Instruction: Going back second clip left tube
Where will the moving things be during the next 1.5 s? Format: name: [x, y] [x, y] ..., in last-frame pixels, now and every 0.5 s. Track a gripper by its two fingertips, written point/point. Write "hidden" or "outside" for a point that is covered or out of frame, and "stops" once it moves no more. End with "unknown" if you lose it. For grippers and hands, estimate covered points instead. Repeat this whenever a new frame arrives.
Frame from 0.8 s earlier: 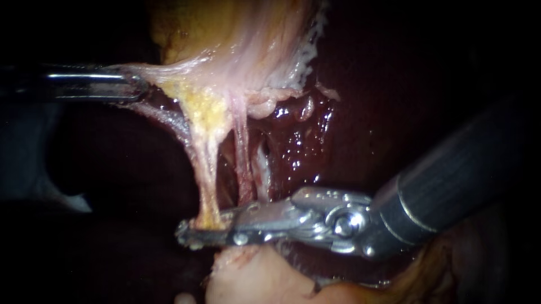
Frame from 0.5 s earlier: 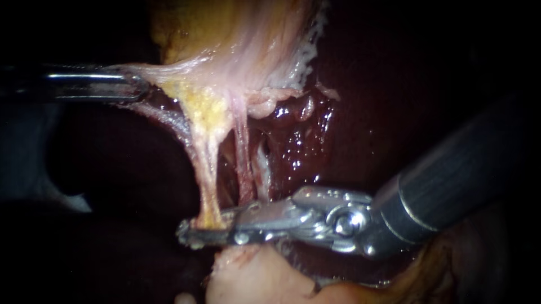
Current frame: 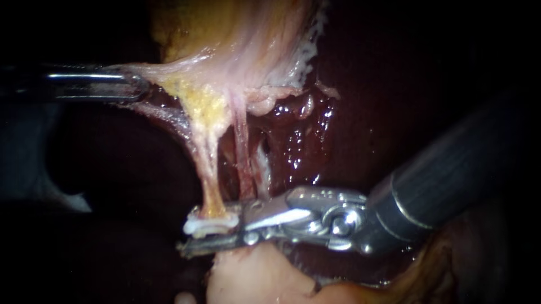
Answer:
white surgical clip: [211, 225] [213, 218] [215, 213] [216, 212]
right gripper: [189, 215]/[179, 248] [240, 192]/[229, 235] [288, 170]/[279, 221] [329, 148]/[327, 202]

